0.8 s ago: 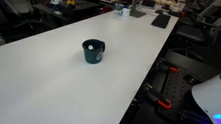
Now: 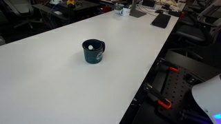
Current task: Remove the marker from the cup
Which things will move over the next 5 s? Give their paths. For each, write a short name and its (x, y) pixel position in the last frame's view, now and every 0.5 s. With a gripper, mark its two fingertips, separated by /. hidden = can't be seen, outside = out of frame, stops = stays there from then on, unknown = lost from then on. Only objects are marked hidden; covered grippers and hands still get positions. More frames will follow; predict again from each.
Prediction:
gripper: outside outside (91, 1)/outside (94, 17)/(68, 10) (95, 19)/(70, 12) (96, 19)/(71, 12) (99, 17)/(75, 10) (102, 14)/(81, 3) (96, 25)/(76, 19) (88, 34)/(72, 31) (86, 39)/(70, 36)

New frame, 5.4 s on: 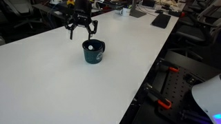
white and red marker: (91, 51) (91, 51) (91, 51) (91, 51) (91, 51) (93, 49) (96, 40) (100, 32) (106, 31) (112, 35) (115, 39)
gripper: (88, 42)/(72, 40) (93, 46)/(77, 44) (98, 46)/(82, 44) (97, 48)/(86, 46) (94, 49)/(90, 49) (95, 49)/(91, 48) (99, 38)/(94, 38) (104, 30)/(99, 29) (107, 28)/(103, 27) (114, 36)/(110, 35) (117, 42)/(112, 41)

